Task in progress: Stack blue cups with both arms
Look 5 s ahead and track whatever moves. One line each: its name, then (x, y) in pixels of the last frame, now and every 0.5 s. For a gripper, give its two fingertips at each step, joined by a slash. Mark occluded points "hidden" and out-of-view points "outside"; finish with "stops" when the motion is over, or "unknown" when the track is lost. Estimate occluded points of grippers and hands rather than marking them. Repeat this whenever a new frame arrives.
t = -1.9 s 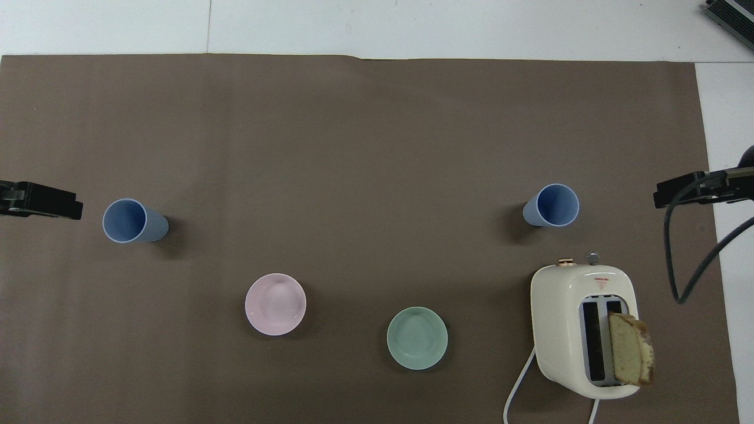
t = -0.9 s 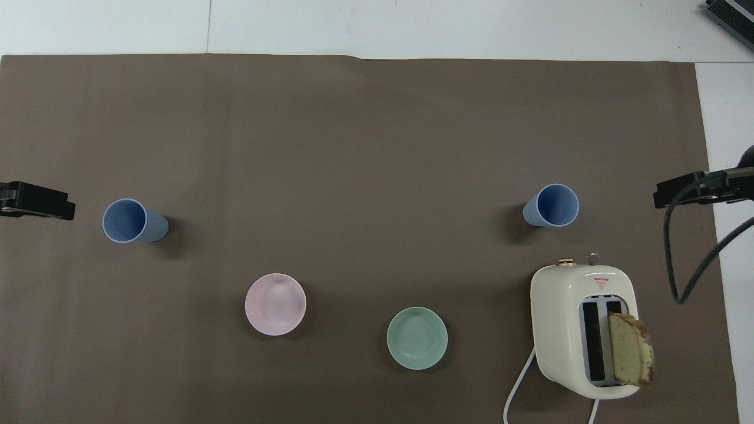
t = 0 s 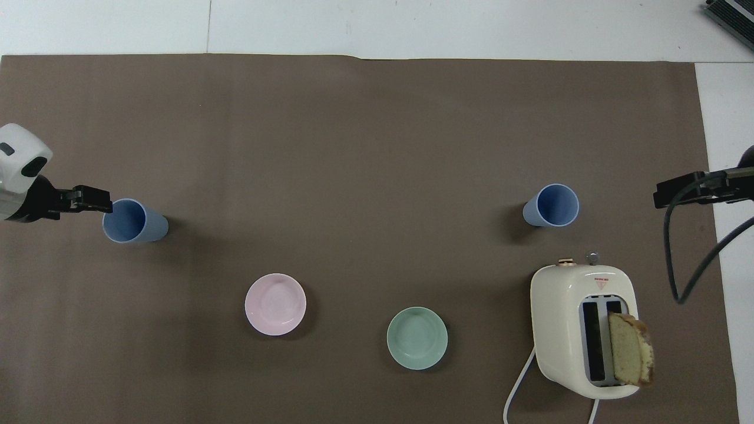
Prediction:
blue cup: (133, 221) (133, 221) (131, 205) (180, 176) (258, 165) (337, 178) (354, 189) stops
robot's left gripper: (98, 210)/(47, 217) (124, 222)/(83, 228) (106, 212)/(103, 212) (114, 169)/(112, 169) (259, 178)/(257, 178) (314, 186)/(313, 186) (332, 196)/(331, 197) (338, 185)/(309, 192) (264, 165)/(215, 175) (171, 180)/(116, 181) (117, 189)/(60, 183)
robot's right gripper: (726, 196)/(660, 200) (726, 196)/(660, 200) (726, 196)/(660, 200) (726, 196)/(660, 200) (726, 196)/(660, 200) (726, 196)/(660, 200) (727, 196)/(660, 200) (727, 196)/(660, 200) (727, 196)/(660, 200) (727, 196)/(660, 200) (703, 195)/(641, 199)

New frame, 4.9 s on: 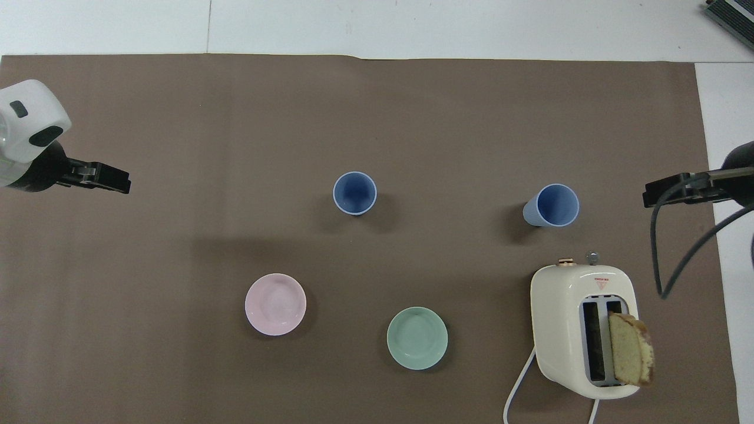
blue cup: (551, 206) (551, 206) (551, 206) (551, 206) (551, 204) (541, 192) (495, 177) (418, 186) (382, 187) (369, 183) (361, 184)
robot's left gripper: (118, 188)/(61, 182) (88, 202)/(23, 193) (61, 218)/outside (57, 219)/outside (57, 221)/outside (57, 223)/outside (42, 223)/outside stops
robot's right gripper: (713, 196)/(649, 200) (645, 196)/(594, 200) (606, 197)/(562, 200) (593, 198)/(553, 201) (572, 200)/(566, 200) (564, 193)/(561, 193) (514, 177)/(511, 177) (439, 194)/(436, 193) (406, 194)/(403, 194) (393, 188)/(390, 188) (388, 189)/(385, 189)

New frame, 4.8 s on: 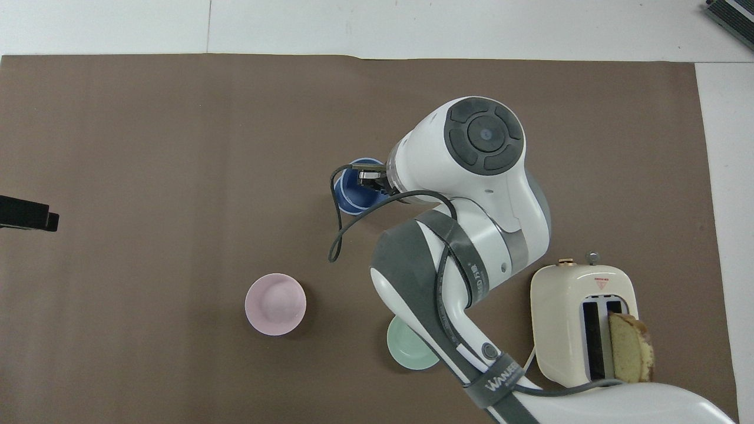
robot's right gripper: (389, 189)/(386, 189) (384, 186)/(381, 186) (376, 190)/(373, 190) (377, 193)/(374, 193) (380, 198)/(377, 198) (394, 199)/(366, 196) (416, 198)/(370, 192) (502, 180)/(447, 173) (602, 175)/(541, 169) (676, 181)/(611, 183) (719, 180)/(653, 179)

